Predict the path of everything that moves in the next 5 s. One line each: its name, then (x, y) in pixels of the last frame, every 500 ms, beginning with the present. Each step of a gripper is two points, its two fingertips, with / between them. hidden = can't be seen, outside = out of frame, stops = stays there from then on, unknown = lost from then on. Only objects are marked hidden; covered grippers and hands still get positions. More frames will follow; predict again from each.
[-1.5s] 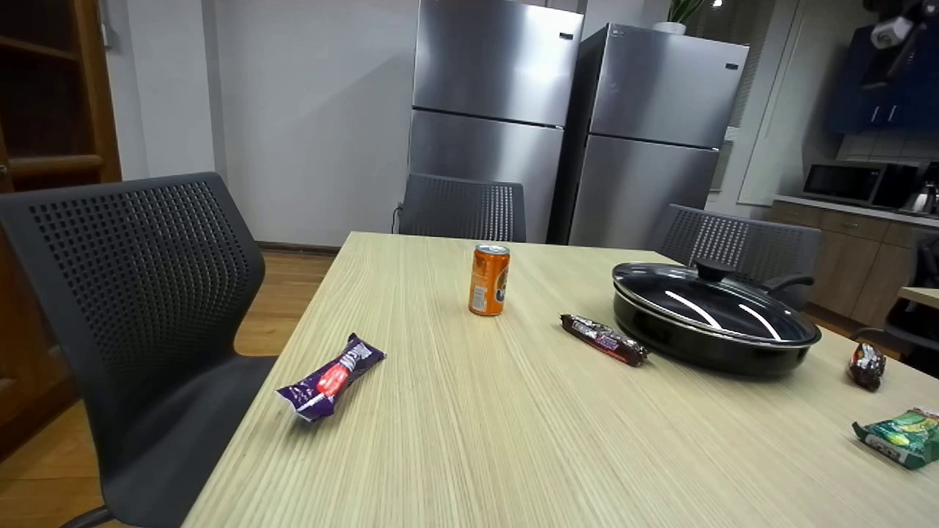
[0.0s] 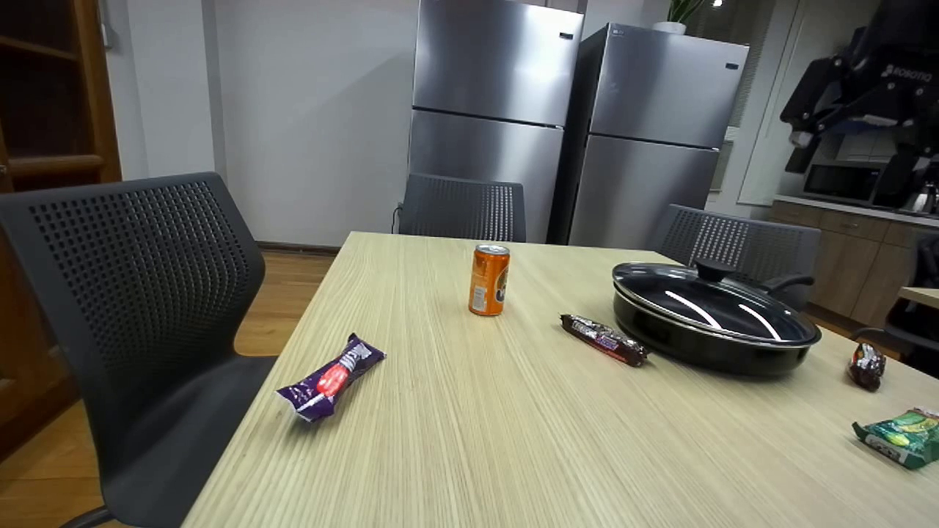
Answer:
gripper: (880, 191)/(799, 174) (846, 211)/(770, 200) (825, 227)/(750, 218) (801, 237)/(731, 229) (783, 250)/(715, 243) (769, 260)/(704, 255) (761, 264)/(697, 259) (757, 267)/(693, 263) (744, 271)/(696, 269) stops

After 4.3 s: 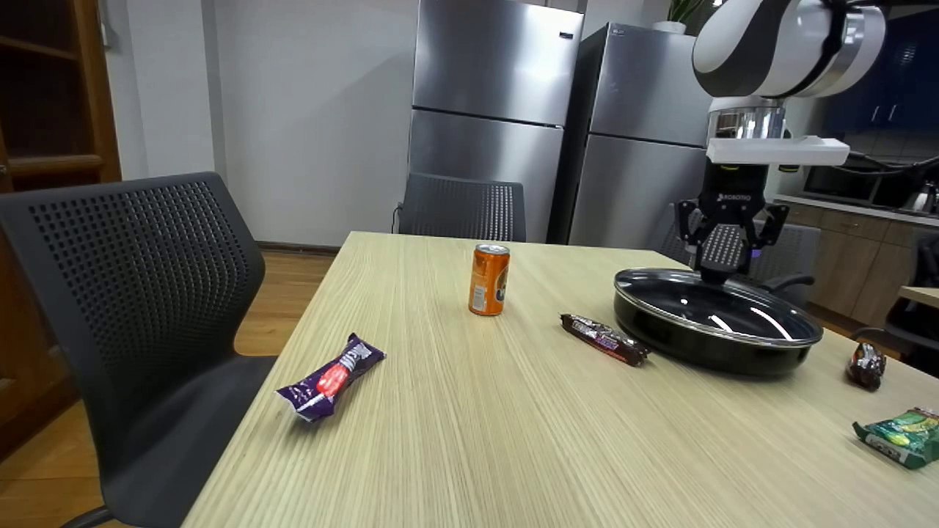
glass pan lid with black knob: (719, 307) (721, 299) (721, 293) (711, 288) (699, 285) (675, 300) (651, 325) (627, 351) (612, 381) (600, 411) (582, 422)
gripper: (739, 273)/(698, 271) (740, 273)/(698, 271) (746, 257)/(704, 254) (744, 243)/(700, 240) (723, 242)/(676, 241) (695, 249)/(645, 251) (671, 268)/(619, 274) (648, 284)/(594, 294) (625, 300)/(569, 313) (619, 326)/(562, 342) (601, 339)/(545, 354)

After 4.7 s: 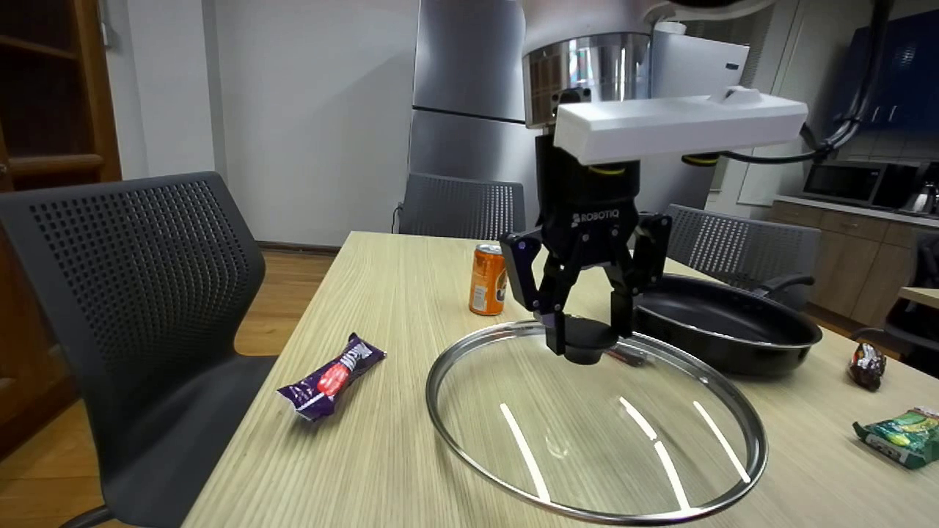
glass pan lid with black knob: (596, 421) (575, 422) (555, 423) (552, 424) stops
gripper: (616, 333)/(560, 349) (592, 339)/(537, 354) (576, 343)/(521, 356) (580, 347)/(525, 359) (588, 352)/(534, 363) (589, 357)/(536, 369) (587, 361)/(534, 372) (585, 360)/(529, 371) (593, 327)/(513, 340) (588, 296)/(502, 306) (592, 297)/(505, 307)

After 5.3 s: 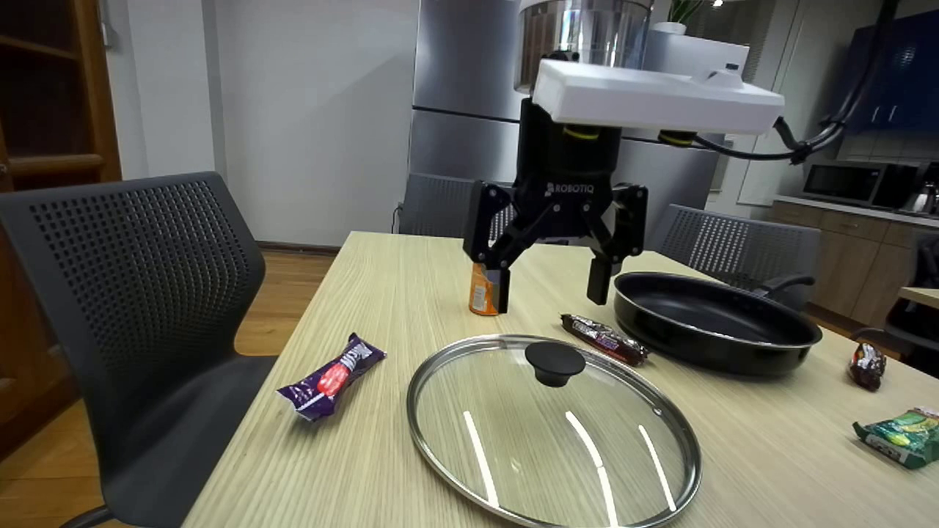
purple snack bar: (332, 377) (332, 377) (332, 377) (332, 377) (332, 377) (332, 377) (332, 377) (331, 377) (330, 377) (319, 370) (318, 341)
gripper: (590, 300)/(503, 310) (563, 302)/(477, 307) (515, 303)/(427, 300) (461, 314)/(369, 308) (418, 337)/(321, 332) (395, 352)/(301, 346) (382, 361)/(291, 353) (374, 365)/(286, 355) (351, 376)/(303, 371) (332, 375)/(320, 374) (329, 342)/(317, 341)

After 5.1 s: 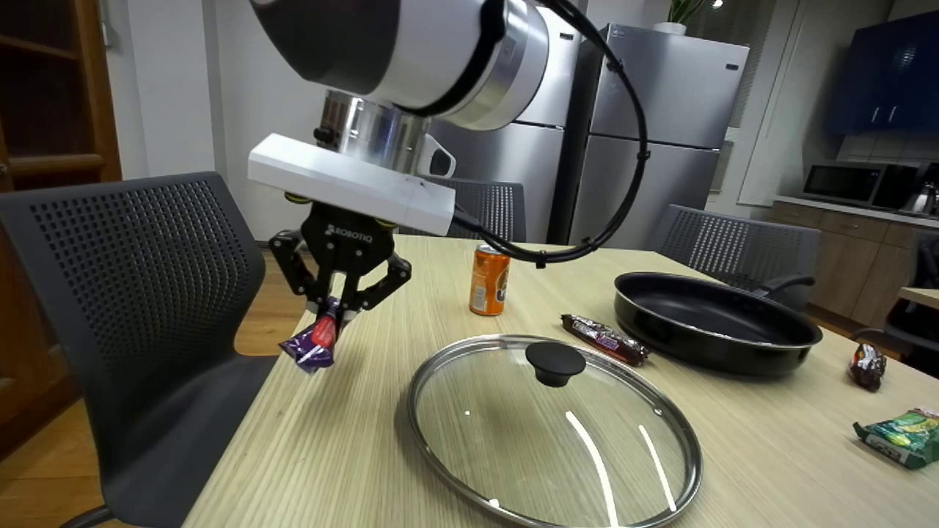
purple snack bar: (318, 336) (370, 299) (461, 273) (543, 258) (612, 252) (662, 249) (692, 249) (697, 252) (681, 263) (668, 274) (661, 285)
gripper: (331, 337)/(319, 335) (380, 302)/(368, 300) (460, 276)/(449, 274) (541, 262)/(531, 260) (612, 255)/(602, 252) (658, 253)/(649, 251) (690, 254)/(681, 252) (697, 256)/(688, 254) (681, 267)/(673, 265) (669, 282)/(661, 280) (664, 293)/(656, 291)

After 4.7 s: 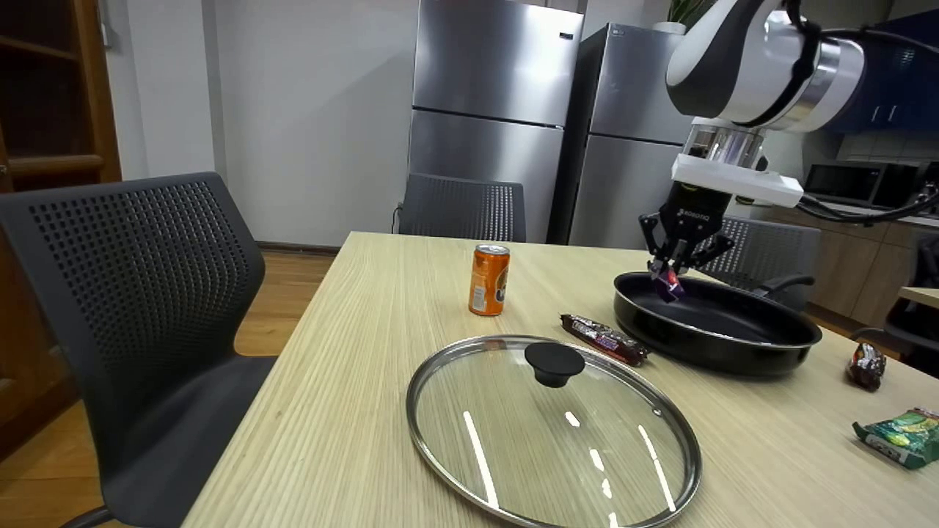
purple snack bar: (665, 280) (658, 290) (654, 296) (651, 301) stops
gripper: (666, 287)/(658, 285) (660, 297)/(652, 295) (655, 303)/(647, 301) (657, 310)/(641, 305) (676, 298)/(628, 284) (673, 275)/(615, 259) (658, 267)/(596, 255) (645, 272)/(582, 264) (643, 281)/(580, 276) (644, 286)/(581, 281) (635, 295)/(575, 293)

